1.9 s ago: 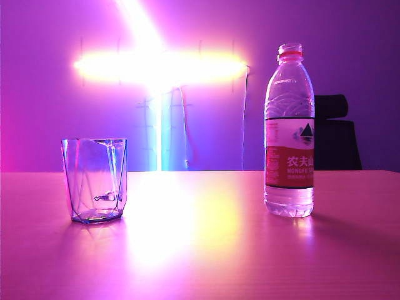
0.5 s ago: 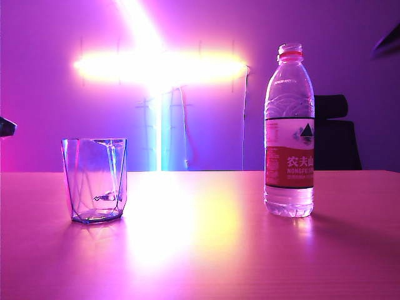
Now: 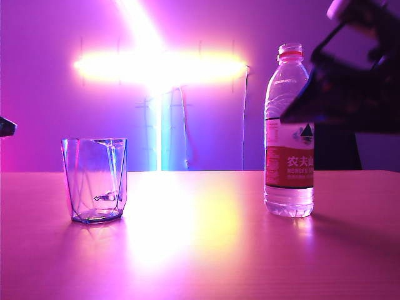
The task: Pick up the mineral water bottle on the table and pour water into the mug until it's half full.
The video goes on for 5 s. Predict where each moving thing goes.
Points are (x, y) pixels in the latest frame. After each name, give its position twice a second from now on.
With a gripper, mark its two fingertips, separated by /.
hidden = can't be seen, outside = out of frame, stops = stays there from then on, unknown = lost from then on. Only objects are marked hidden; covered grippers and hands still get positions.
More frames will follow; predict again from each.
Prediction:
clear water bottle with red label: (289, 133) (290, 133) (290, 133) (290, 132) (286, 124) (238, 100) (182, 88) (175, 110) (174, 109) (179, 110) (186, 112)
robot's left gripper: (25, 143)/(25, 143) (25, 143)/(25, 143) (25, 143)/(25, 143) (24, 136)/(24, 136) (21, 115)/(21, 115) outside stops
robot's right gripper: (286, 117)/(332, 125) (273, 139)/(320, 146) (259, 148)/(303, 156) (267, 149)/(296, 155) (265, 148)/(294, 153) (230, 95)/(250, 99) (170, 108)/(187, 98) (183, 139)/(193, 118) (185, 131)/(192, 108) (194, 131)/(196, 107) (203, 130)/(202, 107)

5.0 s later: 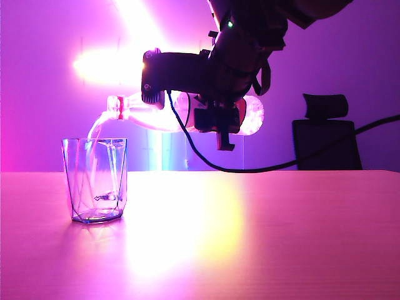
clear water bottle with red label: (186, 112) (189, 112) (194, 112) (197, 112) (197, 112) (194, 110) (195, 97) (221, 98) (276, 114) (295, 127) (292, 131)
robot's right gripper: (203, 130)/(202, 107) (206, 130)/(204, 107) (212, 129)/(209, 106) (214, 128)/(211, 105) (214, 128)/(211, 105) (212, 128)/(212, 105) (193, 129)/(206, 110) (207, 117)/(229, 117) (253, 132)/(277, 137) (270, 148)/(298, 154) (262, 158)/(313, 168)

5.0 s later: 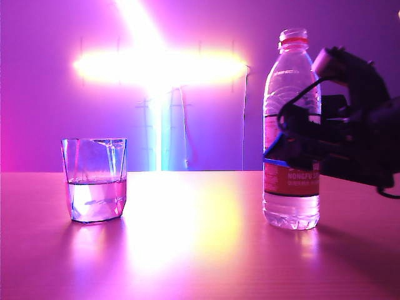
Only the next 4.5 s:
robot's right gripper: (265, 158)/(315, 169) (284, 89)/(330, 117) outside outside outside outside outside outside stops

